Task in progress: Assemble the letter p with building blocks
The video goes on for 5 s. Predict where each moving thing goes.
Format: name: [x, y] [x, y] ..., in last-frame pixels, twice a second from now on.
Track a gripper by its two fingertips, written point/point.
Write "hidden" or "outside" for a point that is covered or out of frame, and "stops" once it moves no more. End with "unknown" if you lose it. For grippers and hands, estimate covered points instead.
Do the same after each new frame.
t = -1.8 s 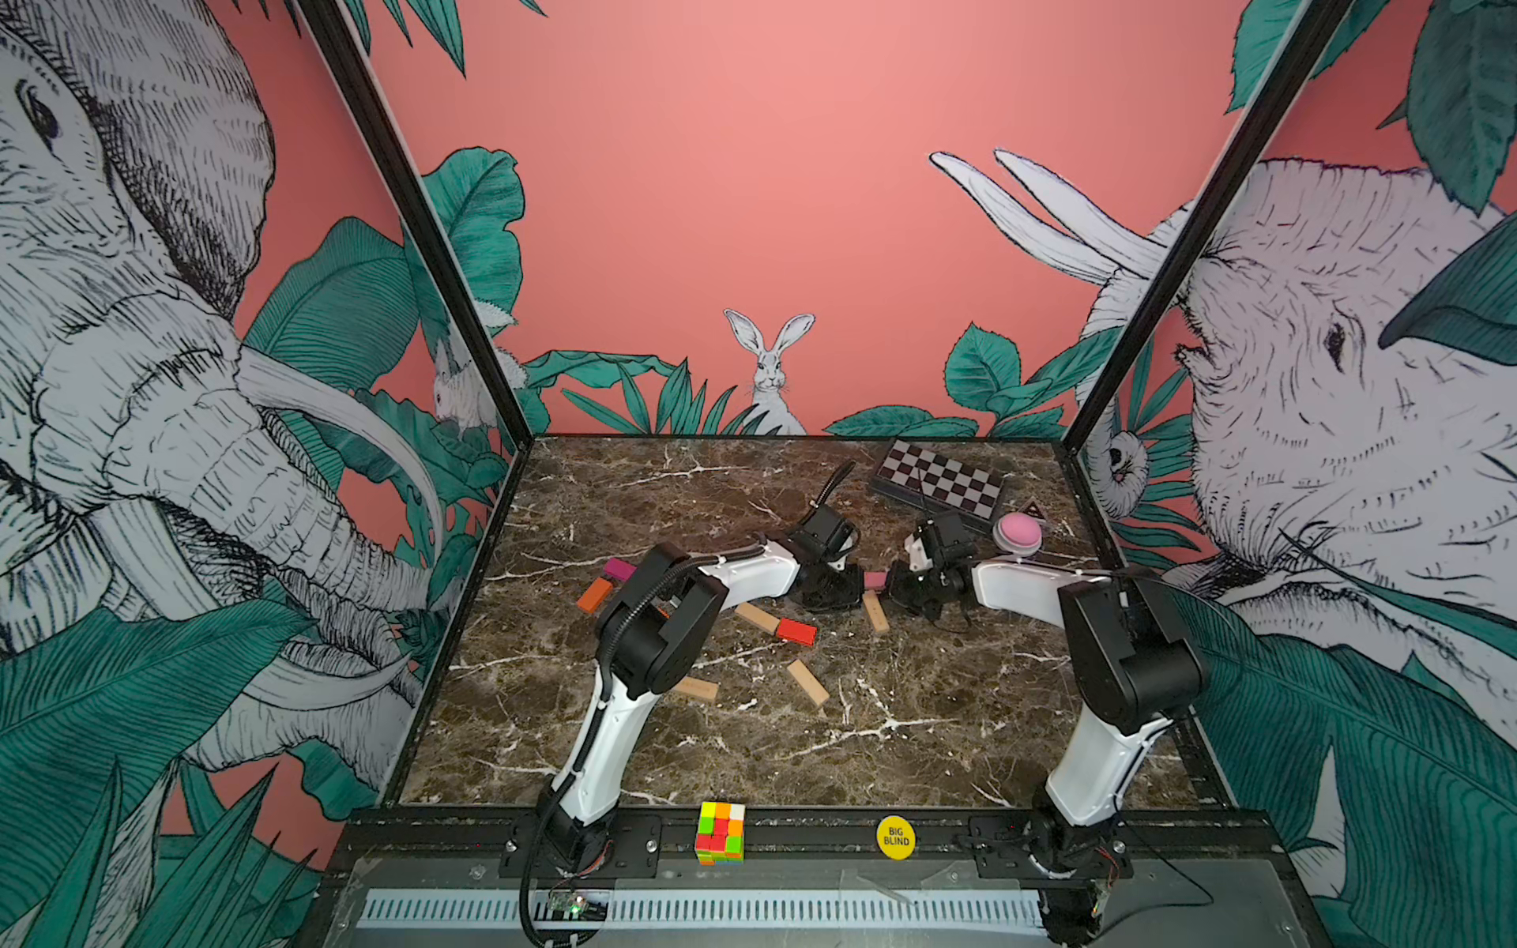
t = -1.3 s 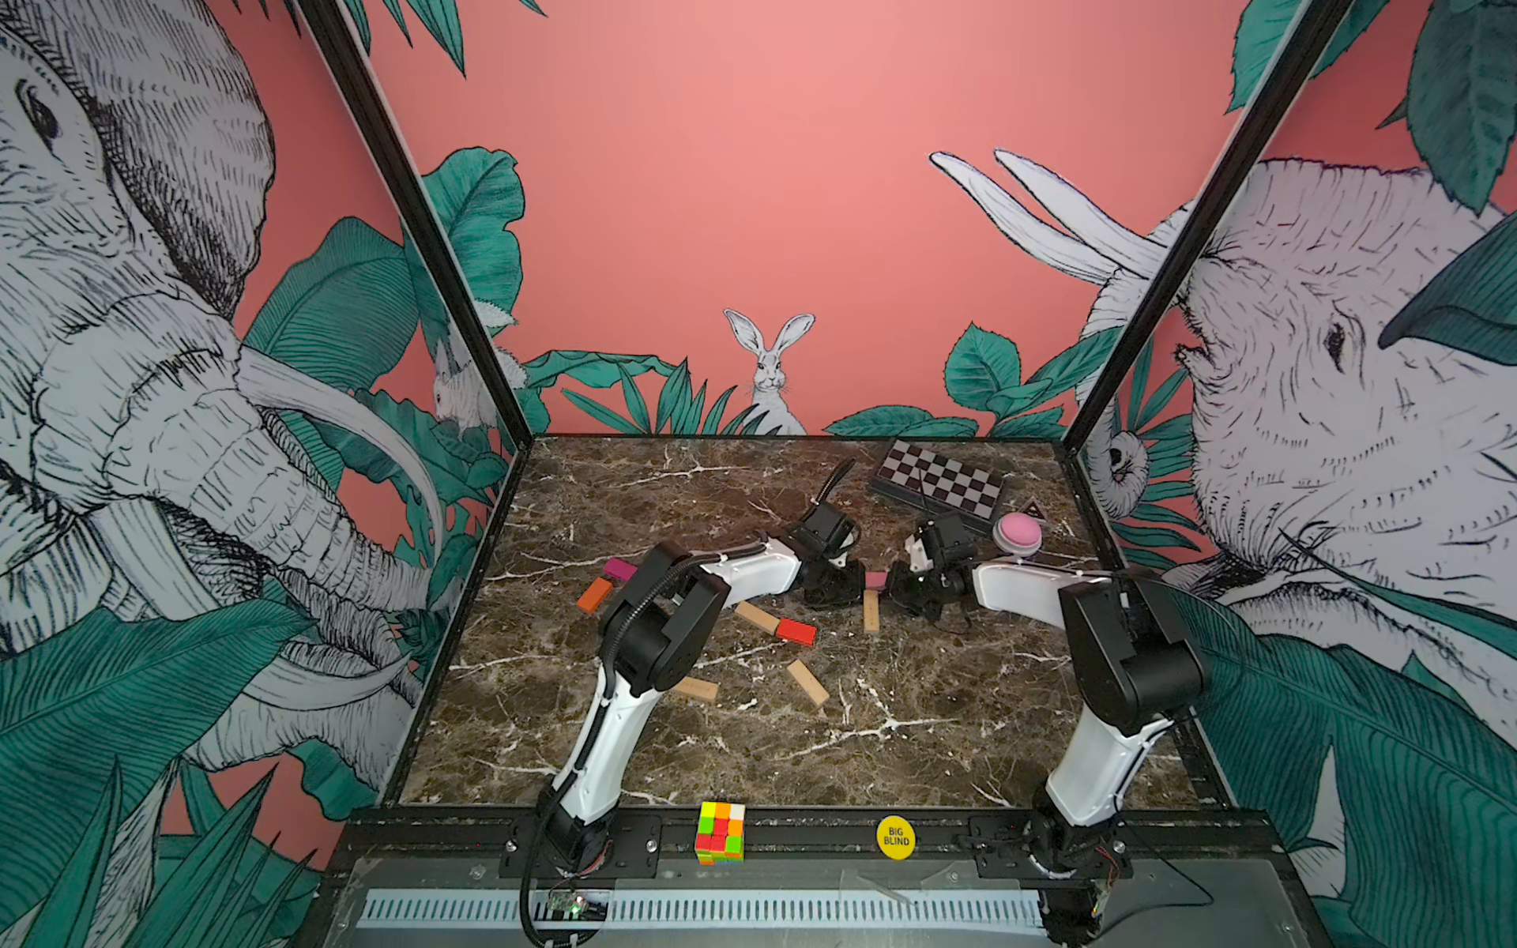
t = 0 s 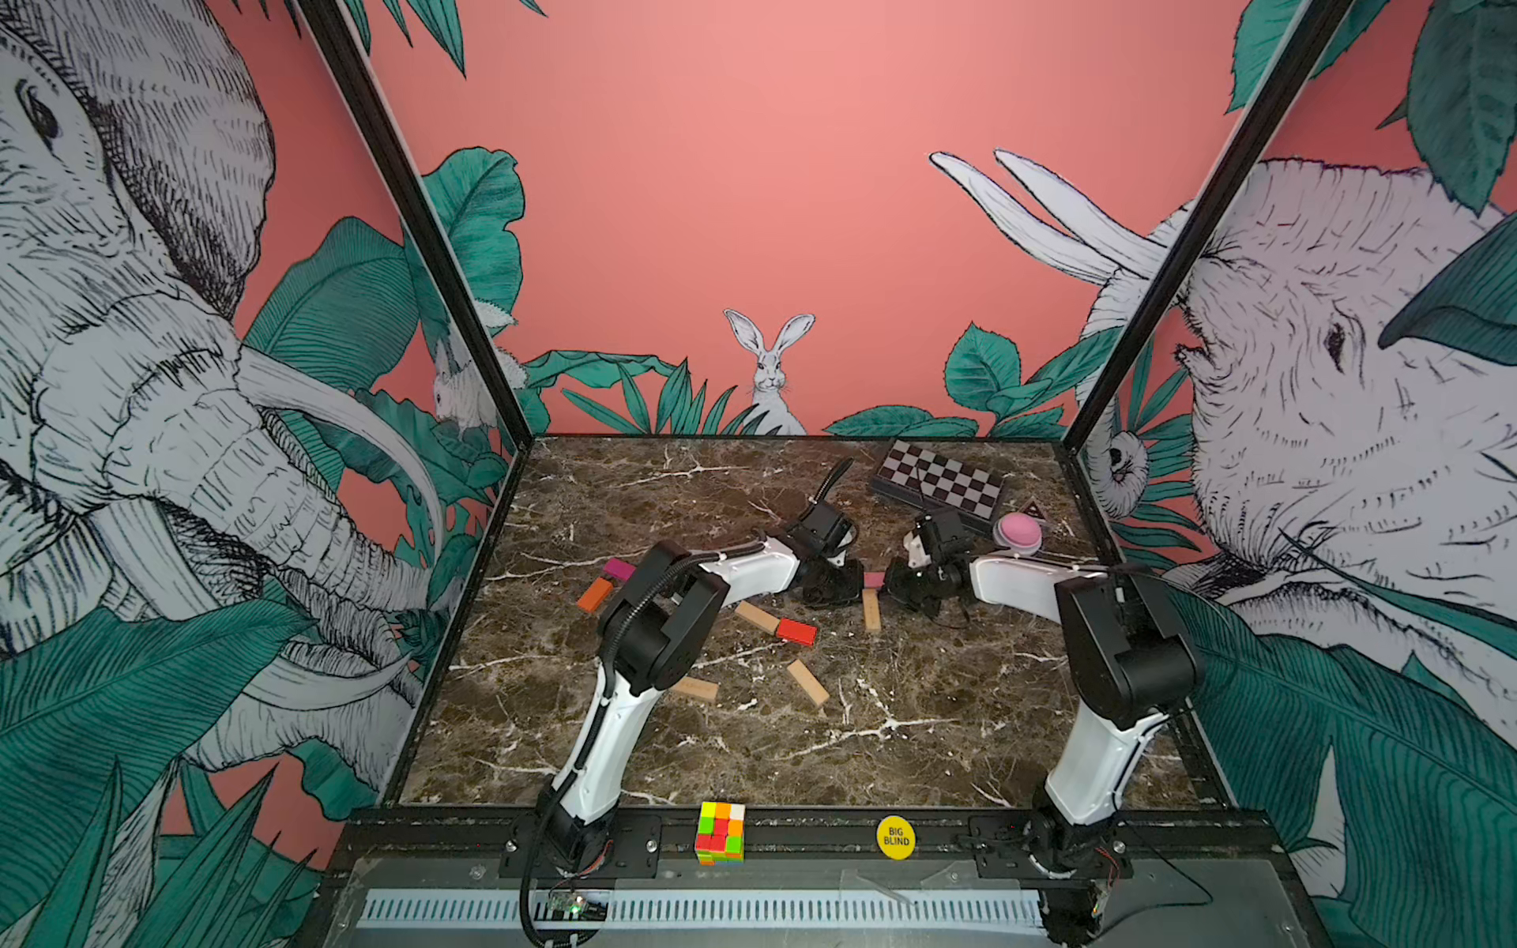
robot's left gripper: [858, 599]/[860, 599] [860, 596]/[862, 596] [860, 596]/[862, 596] [860, 596]/[862, 596] [856, 601]/[858, 601] [856, 616]/[858, 616] [837, 604]/[841, 604] [761, 586]/[807, 591] [664, 578]/[729, 585] [651, 589]/[716, 602] [643, 587]/[709, 601]
robot's right gripper: [876, 596]/[880, 598] [876, 596]/[880, 598] [877, 595]/[880, 597] [876, 593]/[880, 595] [879, 598]/[883, 600] [889, 614]/[893, 617] [908, 604]/[920, 609] [907, 623]/[944, 633] [807, 605]/[865, 617] [779, 602]/[833, 614] [778, 617]/[827, 627]

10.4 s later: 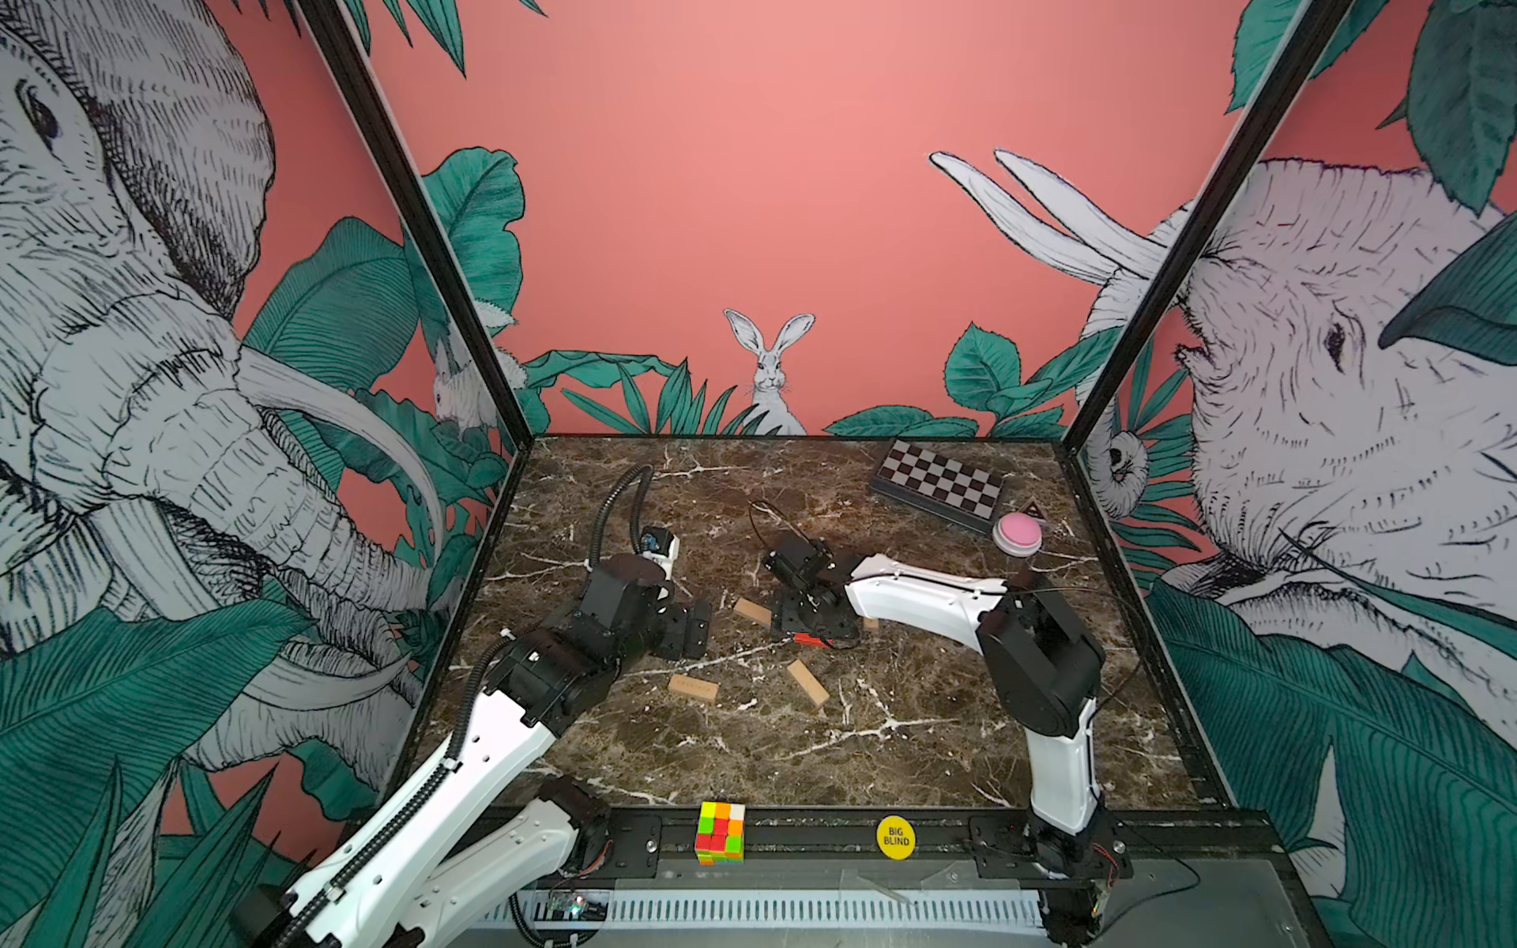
robot's left gripper: [645, 596]/[709, 608] [646, 596]/[710, 609] [648, 597]/[711, 610] [648, 597]/[711, 610] [649, 597]/[711, 610] [655, 599]/[717, 612] [673, 602]/[732, 618] stops
robot's right gripper: [781, 621]/[831, 627] [795, 619]/[844, 625] [797, 628]/[846, 637] [799, 631]/[841, 640] [812, 636]/[845, 642] [877, 634]/[912, 638] [897, 645]/[931, 647] [883, 623]/[915, 624] stops

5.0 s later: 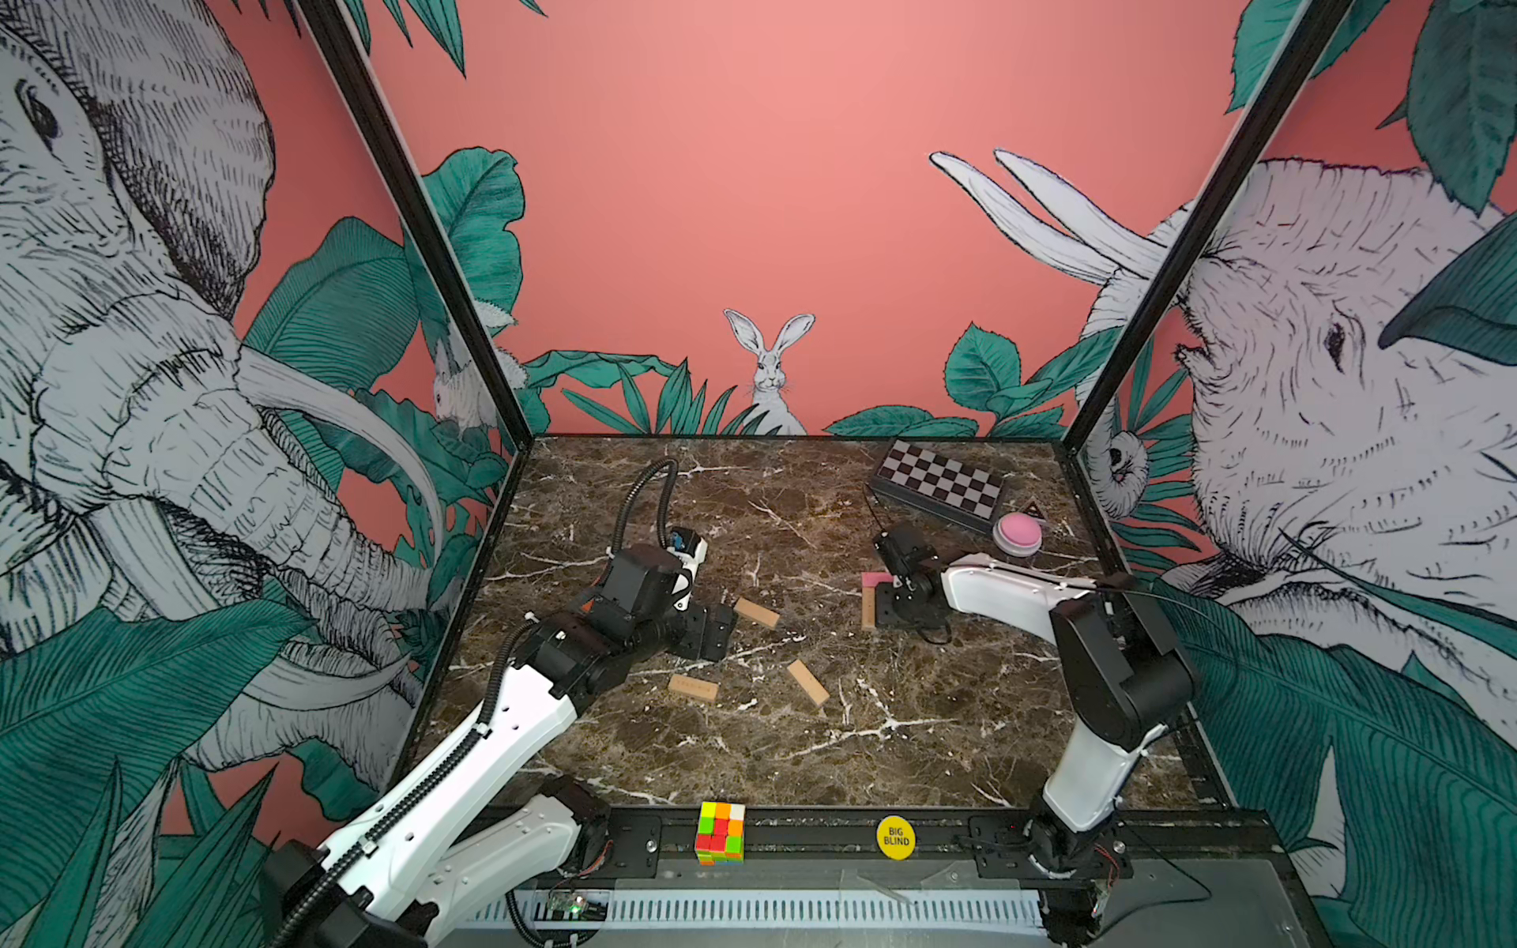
robot's left gripper: [675, 602]/[734, 617] [676, 602]/[735, 618] [677, 601]/[735, 617] [677, 602]/[736, 617] [677, 602]/[736, 617] [678, 603]/[737, 618] [707, 612]/[754, 620] [778, 611]/[806, 616] [833, 616]/[844, 617] [840, 618]/[851, 619] [849, 624]/[860, 625]
robot's right gripper: [882, 615]/[914, 617] [882, 615]/[914, 617] [882, 615]/[915, 617] [883, 614]/[916, 616] [880, 614]/[920, 616] [880, 615]/[921, 617] [890, 627]/[935, 630] [914, 612]/[945, 618] [922, 640]/[935, 644] [907, 635]/[920, 640] [900, 625]/[913, 631]

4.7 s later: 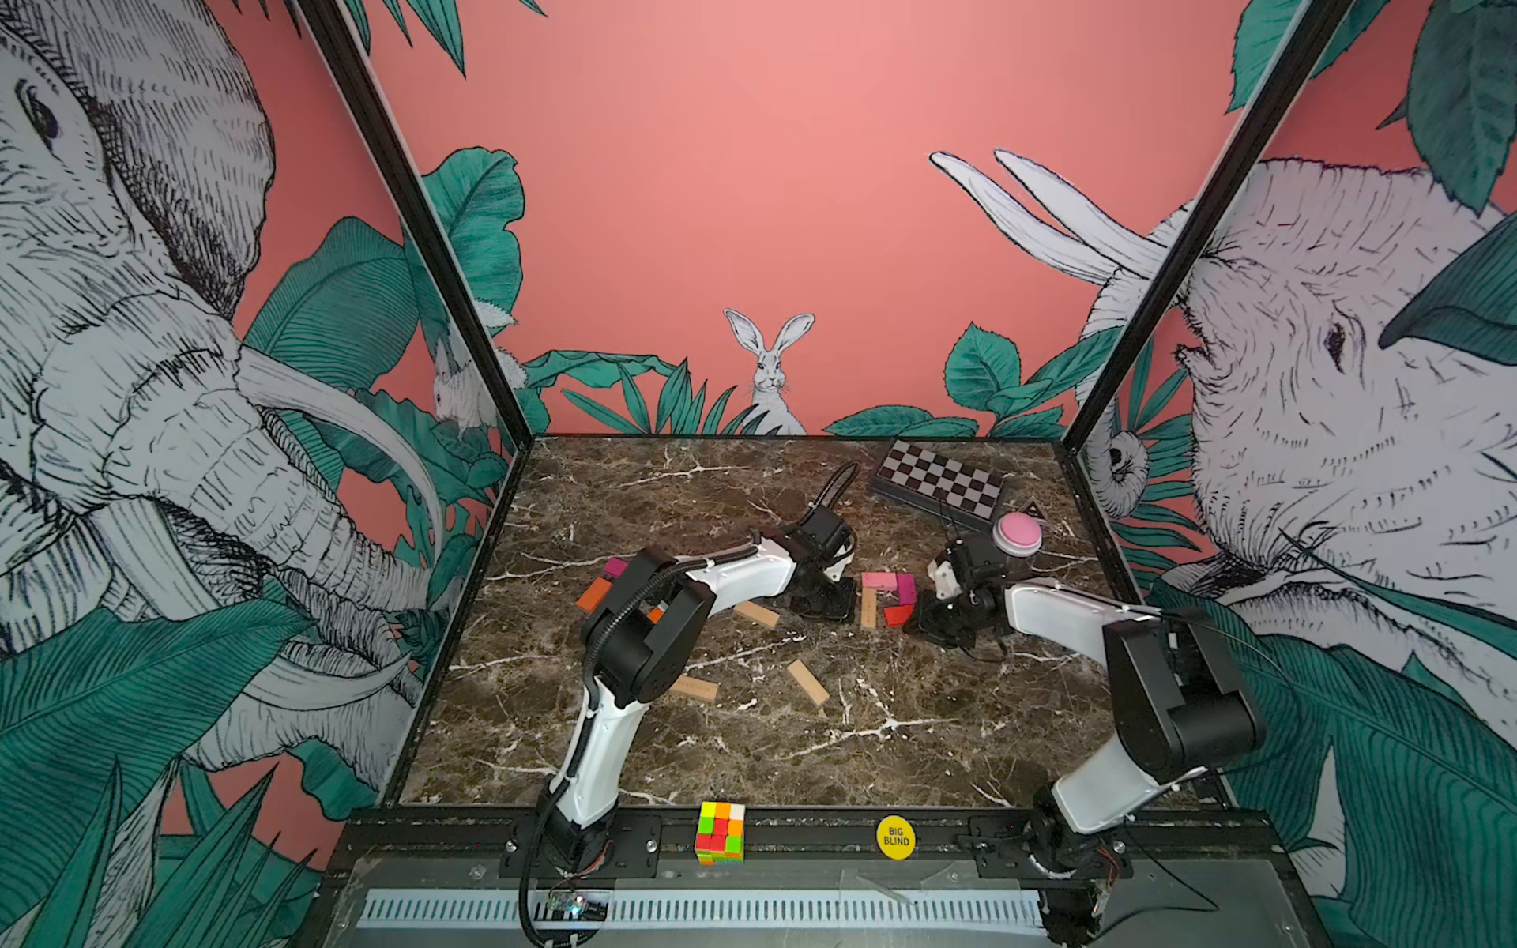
robot's left gripper: [844, 620]/[855, 621] [850, 624]/[862, 625] [854, 622]/[865, 623] [851, 618]/[863, 619] [855, 615]/[867, 616] [845, 605]/[857, 605] [846, 595]/[858, 596] [854, 596]/[856, 596] stops

